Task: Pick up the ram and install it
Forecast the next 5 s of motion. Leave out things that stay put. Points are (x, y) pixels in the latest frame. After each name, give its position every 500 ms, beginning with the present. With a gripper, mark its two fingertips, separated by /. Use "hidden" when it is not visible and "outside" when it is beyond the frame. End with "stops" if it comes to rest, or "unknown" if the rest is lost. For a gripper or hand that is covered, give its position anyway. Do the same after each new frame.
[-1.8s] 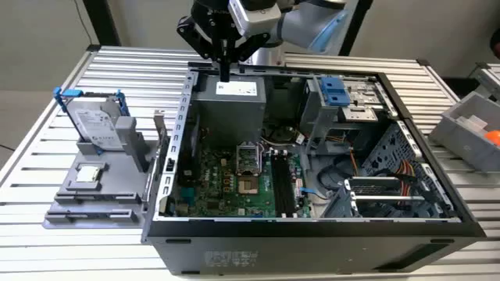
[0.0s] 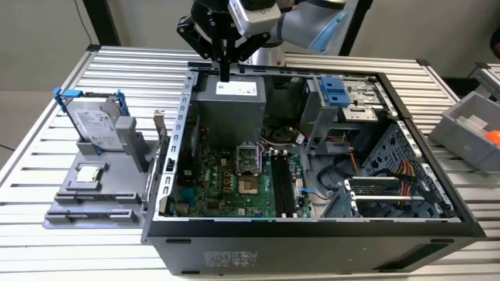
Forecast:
gripper: (226, 79)/(226, 79) (226, 79)/(226, 79) (226, 79)/(226, 79) (225, 79)/(225, 79) (224, 79)/(224, 79) (220, 79)/(220, 79) (218, 79)/(218, 79) (215, 79)/(215, 79) (213, 79)/(213, 79) (209, 79)/(209, 79) (207, 79)/(207, 79)

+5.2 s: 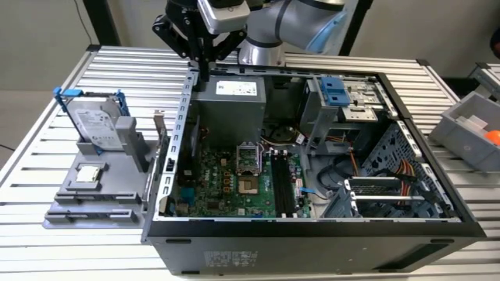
gripper: (206, 79)/(206, 79) (203, 79)/(203, 79) (201, 79)/(201, 79) (199, 79)/(199, 79) (196, 78)/(196, 78) (194, 78)/(194, 78) (192, 78)/(192, 78) (190, 78)/(190, 78) (188, 78)/(188, 78) (186, 78)/(186, 78) (184, 78)/(184, 78)

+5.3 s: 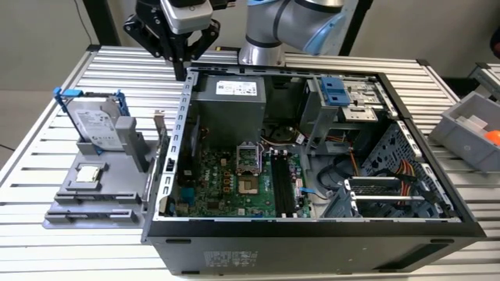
gripper: (182, 78)/(182, 78) (181, 78)/(181, 78) (179, 78)/(179, 78) (177, 78)/(177, 78) (175, 78)/(175, 78) (173, 78)/(173, 78) (171, 78)/(171, 78) (170, 78)/(170, 78) (168, 78)/(168, 78) stops

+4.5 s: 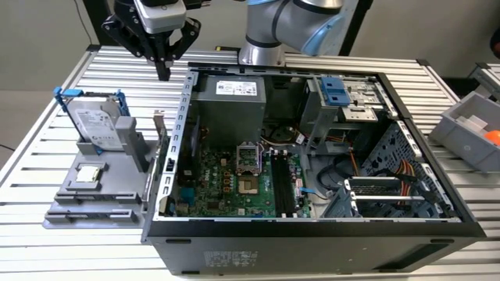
gripper: (166, 78)/(166, 78) (164, 78)/(164, 78) (163, 78)/(163, 78) (161, 78)/(161, 78) (159, 78)/(159, 78) (158, 78)/(158, 78) (155, 78)/(155, 78) (152, 78)/(152, 78) (149, 78)/(149, 78) (147, 78)/(147, 78) (145, 78)/(145, 78)

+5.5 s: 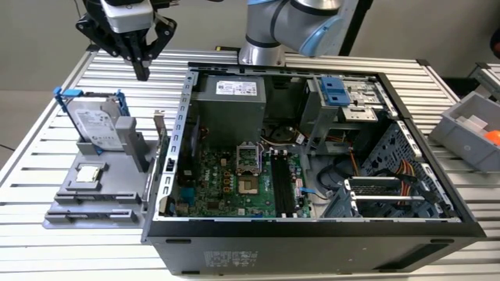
gripper: (145, 78)/(145, 78) (144, 78)/(144, 78) (144, 78)/(144, 78) (142, 78)/(142, 78) (139, 77)/(139, 77) (136, 77)/(136, 77) (134, 77)/(134, 77) (132, 77)/(132, 77) (130, 77)/(130, 77) stops

